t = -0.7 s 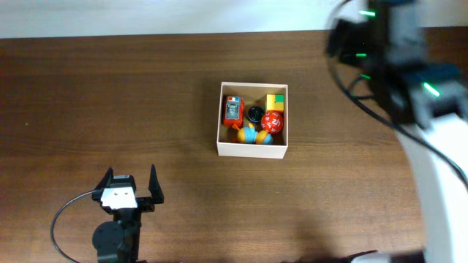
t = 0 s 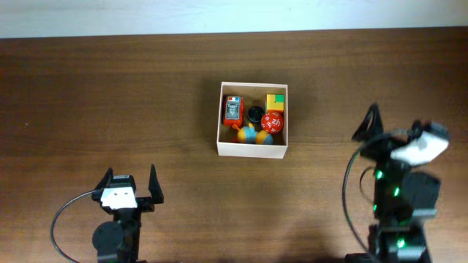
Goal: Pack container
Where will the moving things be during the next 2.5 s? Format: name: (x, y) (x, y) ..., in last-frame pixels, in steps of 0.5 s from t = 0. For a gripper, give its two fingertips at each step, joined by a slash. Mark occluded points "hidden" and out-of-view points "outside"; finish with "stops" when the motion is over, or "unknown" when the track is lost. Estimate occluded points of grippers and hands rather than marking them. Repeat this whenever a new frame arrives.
robot's right gripper: (374, 106)/(412, 120) (354, 145)/(391, 156) (350, 153)/(386, 162) (331, 160)/(370, 159) (328, 161)/(367, 159) (326, 162)/(365, 158)

